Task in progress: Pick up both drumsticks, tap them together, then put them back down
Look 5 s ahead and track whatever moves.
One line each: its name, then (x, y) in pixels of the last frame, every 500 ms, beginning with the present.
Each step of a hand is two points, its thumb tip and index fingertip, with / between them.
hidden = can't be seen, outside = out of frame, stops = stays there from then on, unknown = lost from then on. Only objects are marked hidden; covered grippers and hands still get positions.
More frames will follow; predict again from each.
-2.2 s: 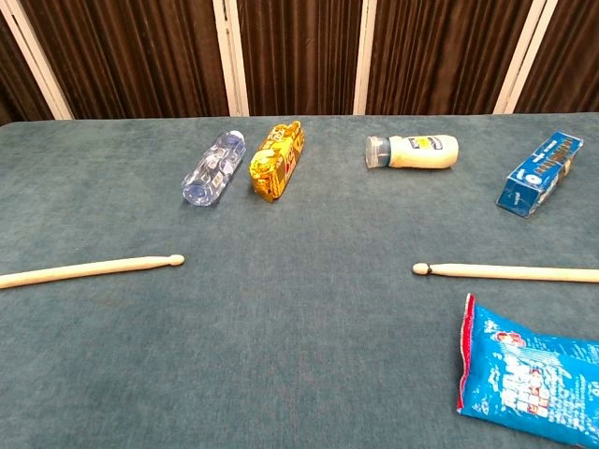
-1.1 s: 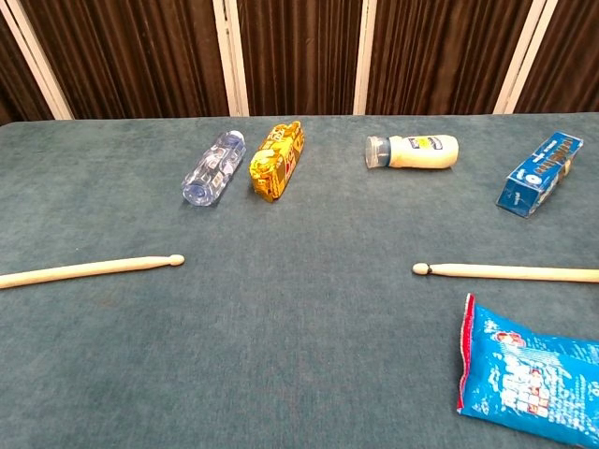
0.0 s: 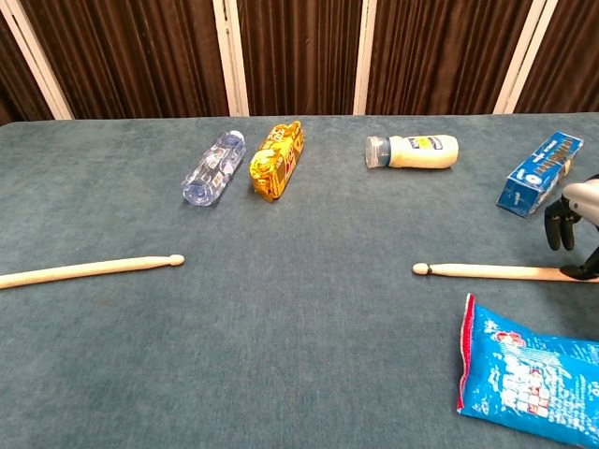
wooden drumstick with black neck mark: (510, 272) (510, 272) (510, 271) (510, 272) (511, 272) (508, 273) (504, 272) (488, 259) (478, 186) (452, 141) (459, 137)
right robot hand: (561, 269)/(569, 249) (553, 282)/(562, 261) (550, 282)/(563, 267) (547, 283)/(563, 268) (549, 283)/(566, 268) (546, 285)/(565, 271) (543, 285)/(562, 271) (528, 274)/(545, 260) (520, 210)/(536, 198) (499, 169)/(516, 156) (505, 164)/(522, 150)

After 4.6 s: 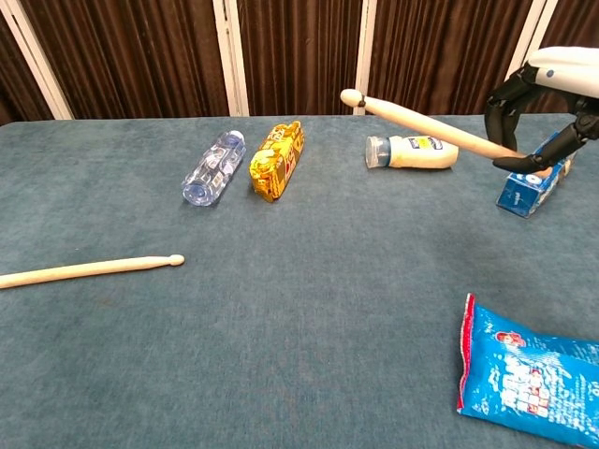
wooden drumstick with black neck mark: (446, 134) (462, 138) (470, 140) (474, 140) (477, 140) (479, 140) (481, 139) (487, 129) (492, 122) (497, 118) (496, 123)
plain wooden drumstick: (88, 269) (88, 269) (88, 269) (88, 270) (89, 270) (88, 269) (83, 268) (76, 254) (77, 232) (82, 211) (105, 189)
left robot hand: outside (17, 269)/(18, 246) (30, 283)/(25, 266) (37, 287)/(28, 272) (43, 289)/(28, 277) (40, 289)/(23, 276) (34, 289)/(15, 275) (25, 270)/(5, 256) (26, 246)/(5, 231) (33, 224)/(11, 208) (62, 209)/(42, 194)
right robot hand: (494, 163)/(511, 150) (507, 164)/(524, 151) (515, 166)/(533, 153) (519, 164)/(536, 152) (522, 164)/(540, 152) (524, 163)/(542, 151) (526, 162)/(544, 150) (531, 153)/(550, 140) (537, 145)/(556, 131) stops

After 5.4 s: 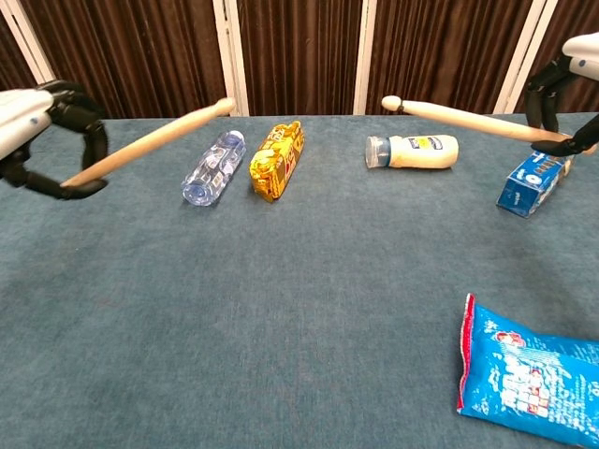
wooden drumstick with black neck mark: (490, 125) (447, 110) (381, 83) (342, 55) (342, 47) (347, 34) (355, 26) (352, 15) (353, 12) (349, 6) (350, 6)
plain wooden drumstick: (148, 143) (226, 106) (249, 103) (253, 86) (275, 71) (299, 56) (292, 23) (298, 23) (296, 20) (303, 18) (303, 8)
left robot hand: (106, 182)/(90, 167) (184, 160)/(168, 146) (207, 161)/(189, 148) (212, 149)/(193, 136) (232, 137)/(213, 124) (258, 123)/(236, 112) (256, 94)/(234, 85) (257, 97)/(234, 87) (255, 94)/(232, 85) (261, 95)/(238, 85) (264, 83)/(241, 74)
right robot hand: (533, 145)/(551, 131) (490, 136)/(509, 123) (425, 110)/(446, 98) (385, 94)/(408, 83) (386, 89)/(410, 77) (388, 75)/(412, 63) (397, 67)/(420, 55) (393, 59)/(417, 47) (394, 56)/(418, 42) (392, 49)/(416, 36) (392, 48)/(416, 35)

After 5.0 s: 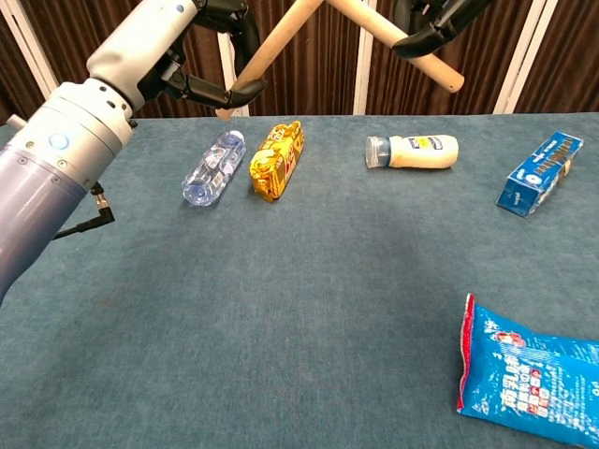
wooden drumstick with black neck mark: (350, 6) (348, 0) (370, 6) (441, 89) (480, 136) (488, 165) (486, 170) (487, 196) (489, 240) (497, 270) (500, 271)
plain wooden drumstick: (303, 8) (313, 7) (299, 2) (215, 90) (135, 182) (91, 224) (100, 257) stops
left robot hand: (264, 83)/(241, 74) (271, 84)/(248, 74) (256, 77)/(235, 65) (160, 132)/(148, 109) (83, 205)/(65, 187) (51, 237)/(35, 221) (55, 251)/(59, 229) outside outside outside outside
right robot hand: (392, 48)/(416, 35) (390, 39)/(414, 25) (411, 46)/(434, 33) (483, 118)/(504, 106) (520, 159)/(539, 148) (527, 186)/(545, 175) (526, 190)/(544, 180) (527, 213)/(544, 200) (530, 250)/(545, 235) (547, 274)/(552, 245) (583, 254)/(563, 185)

